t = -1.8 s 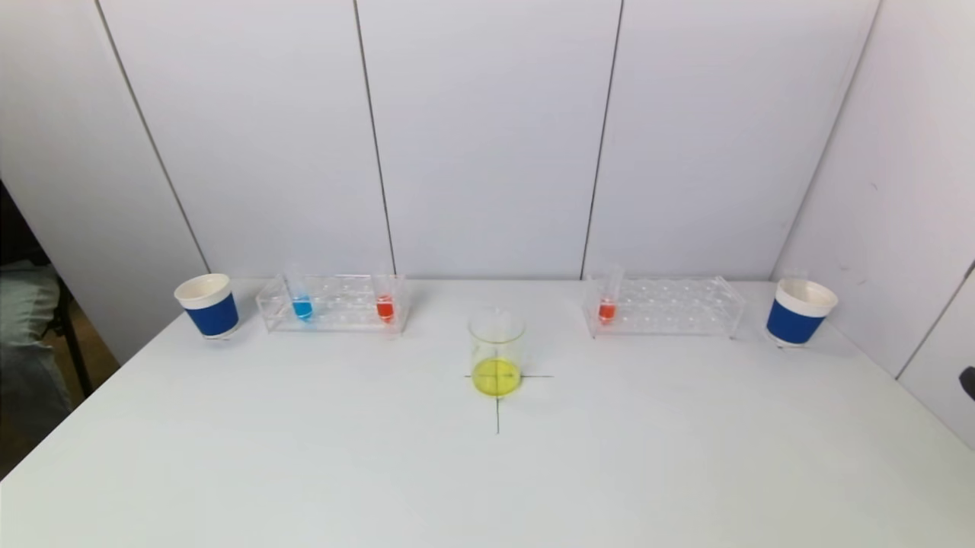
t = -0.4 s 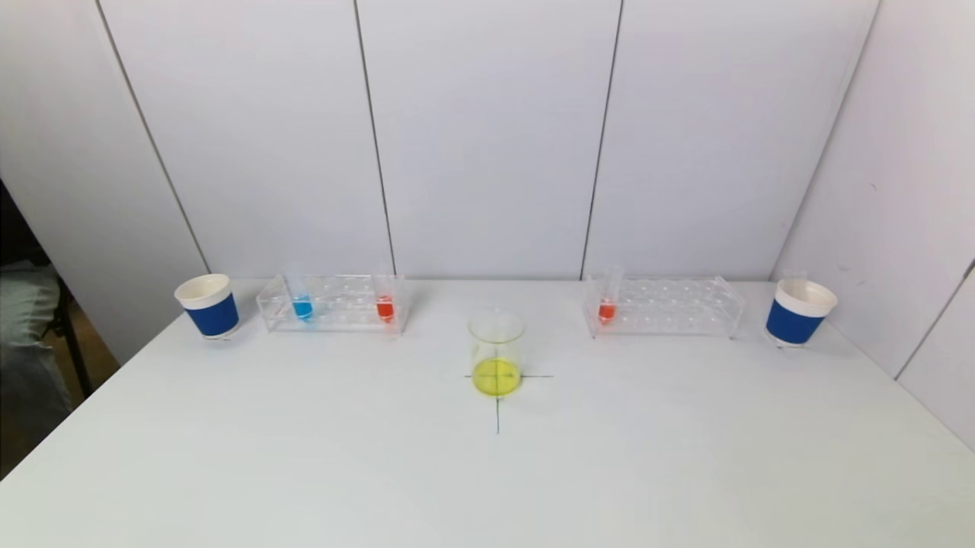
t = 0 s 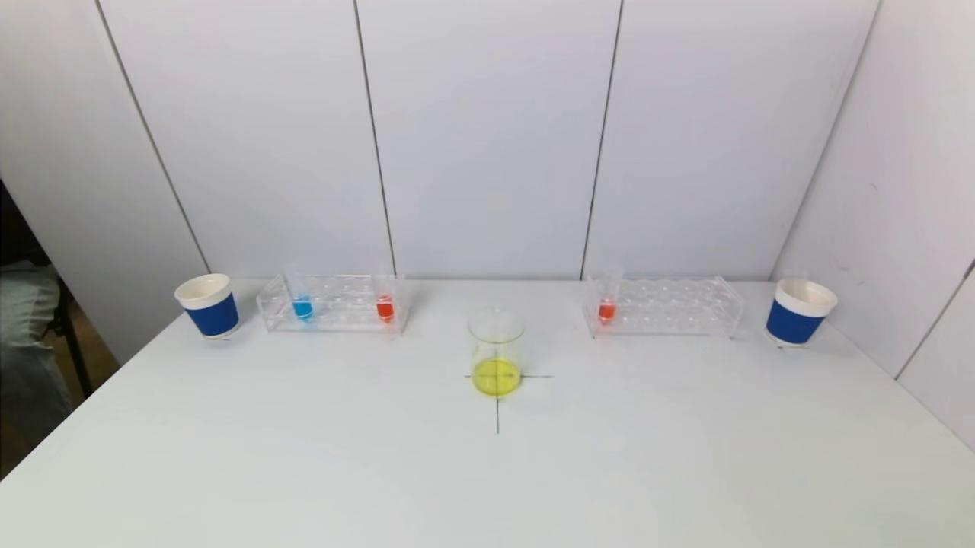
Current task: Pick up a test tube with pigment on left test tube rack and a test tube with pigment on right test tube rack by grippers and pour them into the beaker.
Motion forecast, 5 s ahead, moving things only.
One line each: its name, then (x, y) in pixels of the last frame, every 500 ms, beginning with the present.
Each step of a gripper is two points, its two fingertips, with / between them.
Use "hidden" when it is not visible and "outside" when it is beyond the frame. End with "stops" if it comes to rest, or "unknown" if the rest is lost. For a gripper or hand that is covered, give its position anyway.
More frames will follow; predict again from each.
robot's left gripper: outside outside outside outside outside outside outside/(20, 296) outside/(70, 247) outside/(115, 246) (96, 222)/(194, 224) (147, 234)/(230, 233)

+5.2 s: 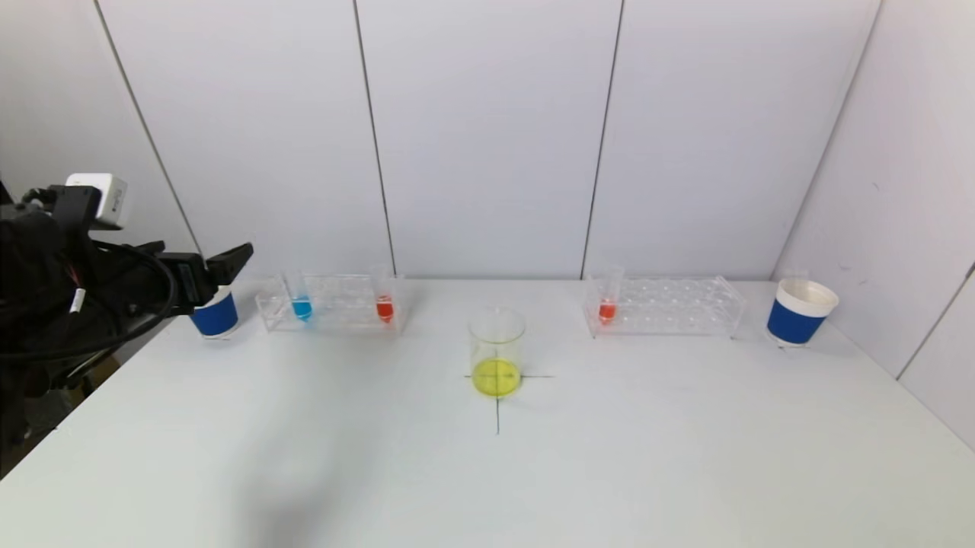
robot's left gripper: (159, 241)/(239, 240) (198, 255)/(268, 256) (220, 272)/(284, 273) (234, 271)/(294, 273) (240, 268)/(299, 270) (246, 266)/(304, 268) (250, 265)/(307, 267) stops

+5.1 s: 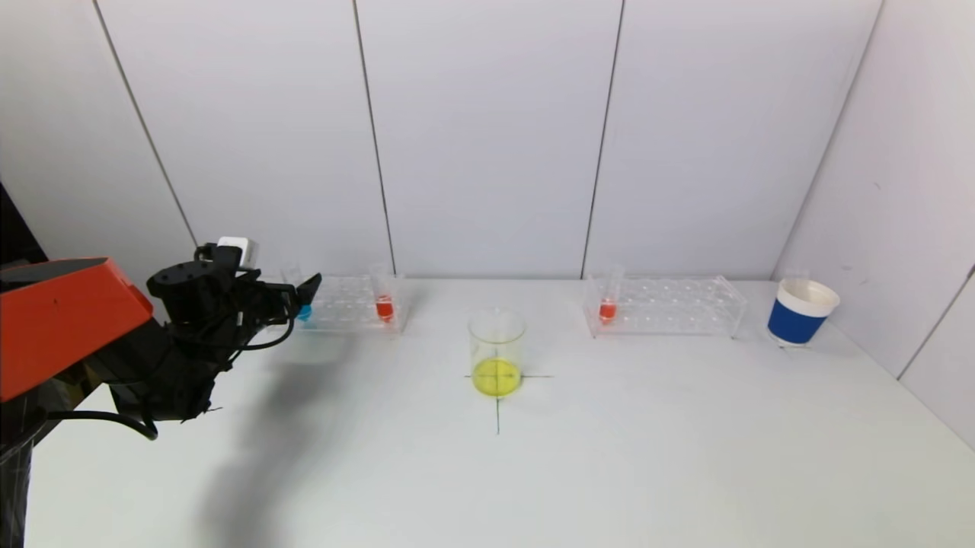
test tube with blue pigment: (299, 294) (299, 294) (299, 294) (299, 294) (299, 294) (299, 294) (298, 293) (295, 287) (289, 271) (282, 244) (292, 202)
robot's left gripper: (256, 268)/(311, 270) (256, 268)/(312, 269) (257, 267)/(312, 269) (258, 269)/(312, 271) (270, 269)/(301, 270) (280, 269)/(292, 269) (280, 269)/(292, 269) (277, 263)/(289, 264) (271, 245)/(284, 245) (263, 218)/(276, 218) (267, 167)/(281, 168)

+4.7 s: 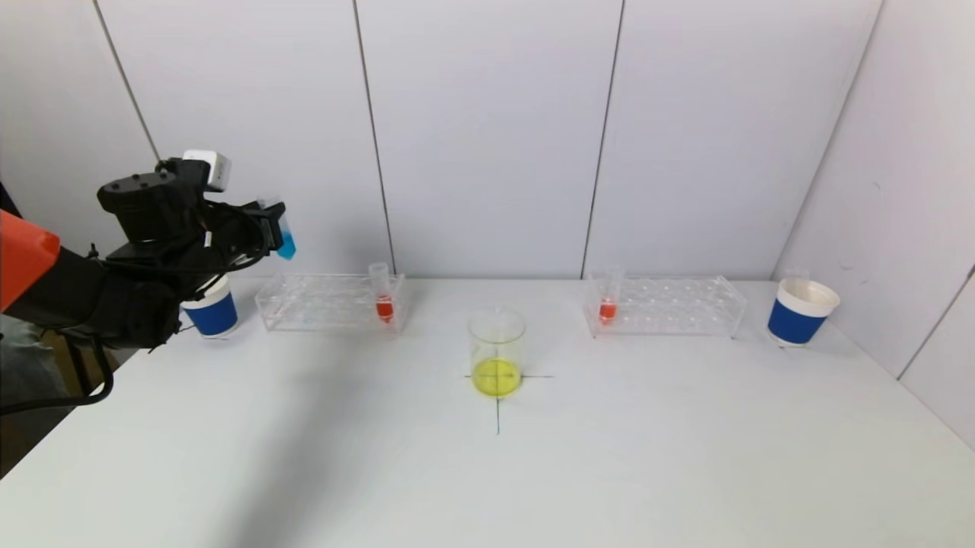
test tube with blue pigment: (279, 228) (304, 180) (343, 177) (382, 177) (409, 199) (431, 227) (447, 245) (457, 247) (467, 250) (472, 256) (471, 267)
robot's left gripper: (260, 197)/(273, 198) (284, 142)/(298, 143) (340, 118)/(355, 122) (380, 134)/(394, 142) (410, 160)/(421, 170) (437, 194)/(445, 207) (460, 217)/(466, 232) (476, 227)/(480, 242) (480, 227)/(484, 242) (481, 239)/(484, 254) (479, 251)/(482, 266)

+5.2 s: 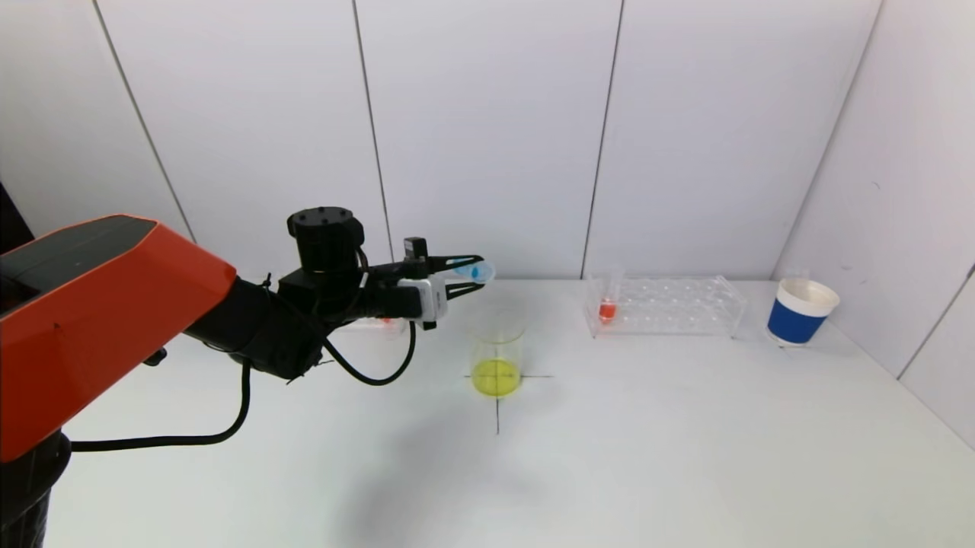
test tube with blue pigment: (471, 271) (475, 280) (476, 280) (478, 280) (480, 280) (481, 279) (483, 279) (483, 275) (486, 268) (487, 262) (489, 257)

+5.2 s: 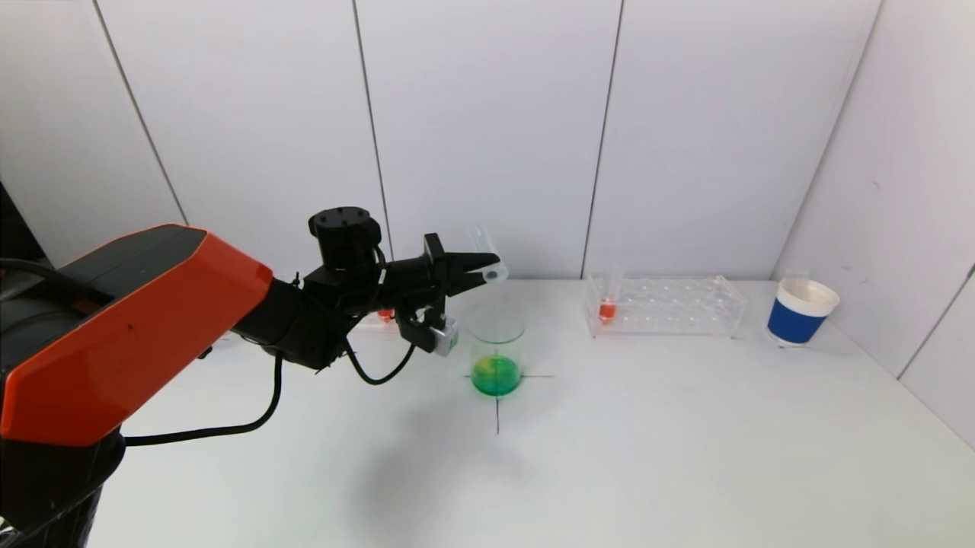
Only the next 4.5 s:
test tube with blue pigment: (489, 254) (460, 224) (431, 194) (399, 167) (336, 145) (268, 151) (228, 183) (209, 213) (200, 232) (199, 251)
robot's left gripper: (496, 253)/(494, 264) (490, 238)/(490, 251) (471, 181)/(477, 196) (410, 108)/(425, 117) (329, 100)/(346, 102) (230, 96)/(248, 94) (200, 151)/(216, 149) (185, 185)/(201, 182) (162, 201)/(178, 198) (167, 224)/(182, 221)

